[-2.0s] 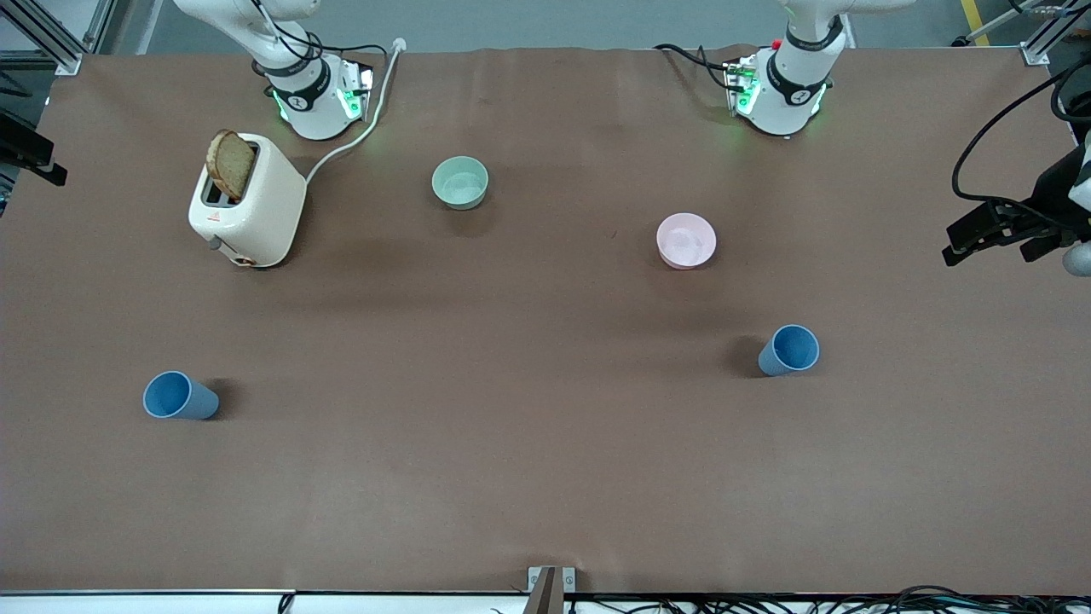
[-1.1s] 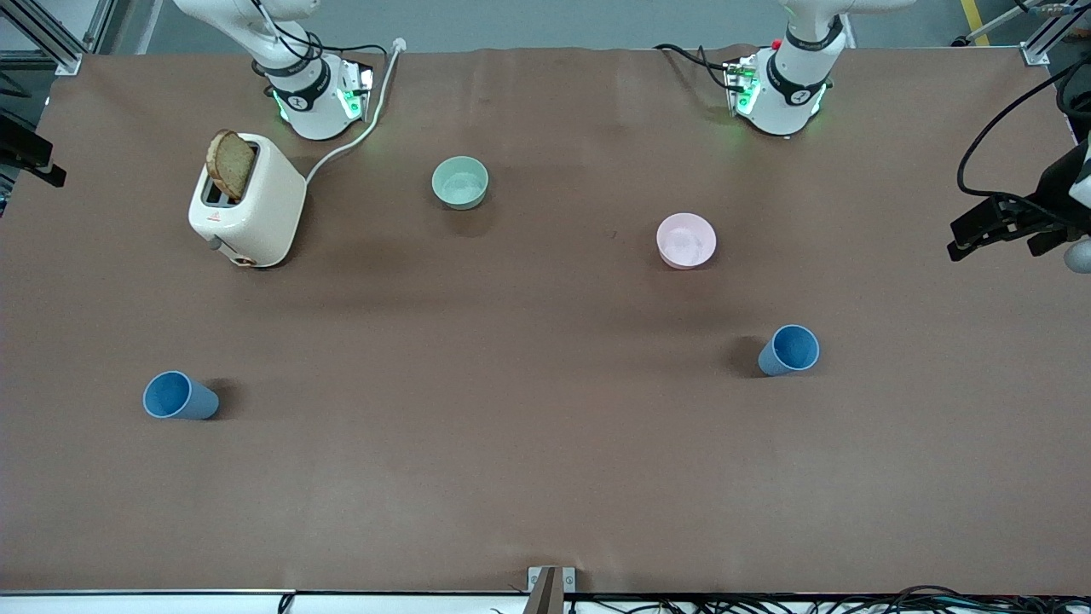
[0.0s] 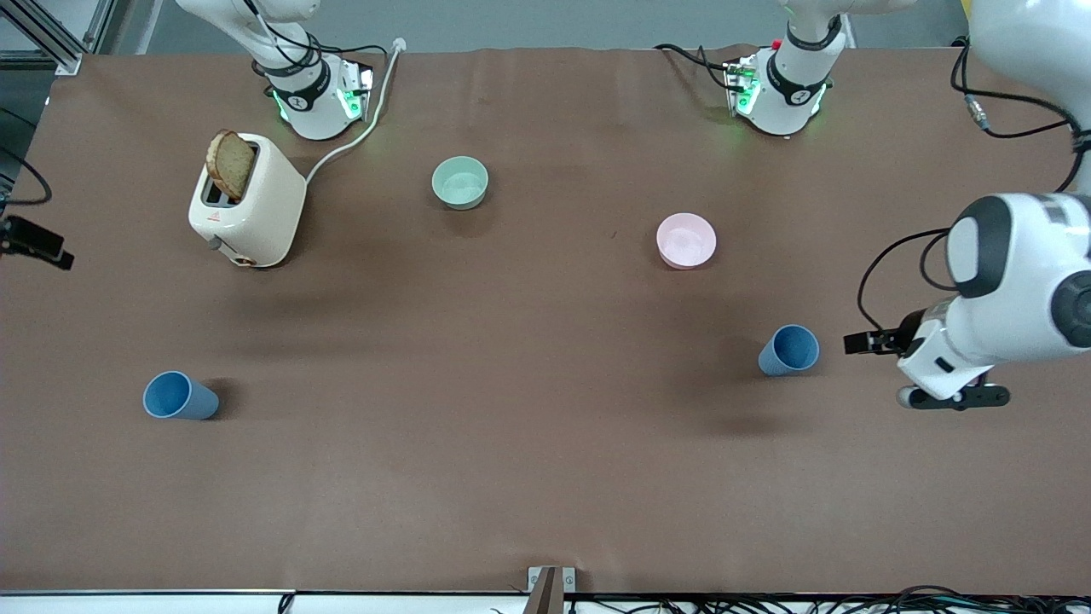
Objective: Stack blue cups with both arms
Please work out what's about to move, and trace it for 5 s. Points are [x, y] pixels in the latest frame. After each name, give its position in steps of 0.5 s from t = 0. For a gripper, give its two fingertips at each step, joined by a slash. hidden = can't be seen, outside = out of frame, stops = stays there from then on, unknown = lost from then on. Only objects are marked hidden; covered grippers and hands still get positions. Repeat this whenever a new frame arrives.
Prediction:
blue cup: [789, 351] [789, 351] [789, 351] [789, 351] [785, 357] [675, 340] hidden hidden hidden hidden [530, 322]
blue cup: [179, 396] [179, 396] [179, 396] [179, 396] [179, 396] [171, 394] [143, 353] [106, 293] [92, 247] [146, 246] [200, 246]
robot's left gripper: [849, 349]/[904, 346] [808, 356]/[857, 355] [798, 350]/[843, 350] [802, 351]/[819, 351] [812, 363]/[815, 363] [728, 355]/[731, 356] [584, 327]/[587, 328] [558, 332]/[560, 334] [543, 322]/[555, 333] [590, 317]/[638, 348] [793, 366]/[859, 377]
robot's right gripper: [0, 262]/[68, 265] [63, 344]/[119, 348] [120, 379]/[168, 383] [131, 385]/[175, 390] [151, 394]/[163, 396] [152, 396]/[154, 396] [101, 365]/[104, 365] [60, 296]/[63, 296] [39, 234]/[42, 234] [39, 222]/[42, 222] [134, 236]/[137, 236]

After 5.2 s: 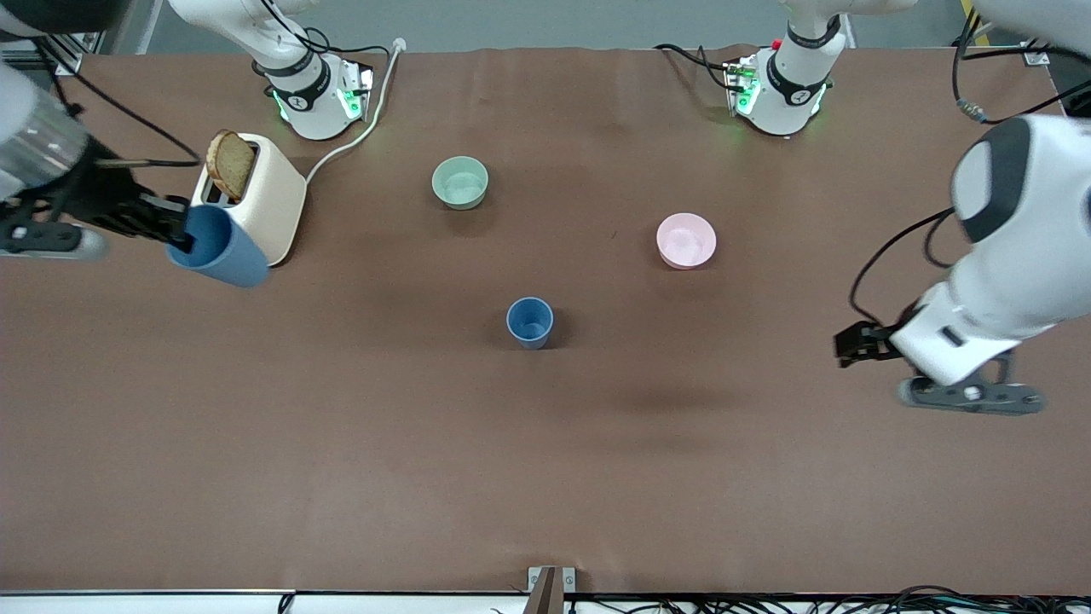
blue cup: [218, 246] [373, 283] [463, 297] [508, 298] [519, 300] [523, 303] [527, 305] [528, 312] stops
robot's left gripper: [845, 361]/[914, 367] [977, 330]/[1052, 323] [960, 284]/[1031, 278] [950, 277]/[1019, 272] [951, 253]/[1020, 247] [948, 252]/[1018, 246] [955, 252]/[1026, 246] [951, 252]/[1023, 246] [951, 251]/[1022, 246] [951, 249]/[1022, 243] [958, 247]/[1030, 241]
robot's right gripper: [188, 246]/[191, 246] [350, 284]/[353, 284] [441, 305]/[444, 305] [486, 297]/[488, 297] [491, 299]/[494, 299] [499, 304]/[501, 304] [498, 304]/[502, 304] [453, 303]/[493, 307] [273, 302]/[329, 312] [83, 267]/[144, 282] outside/[60, 198]

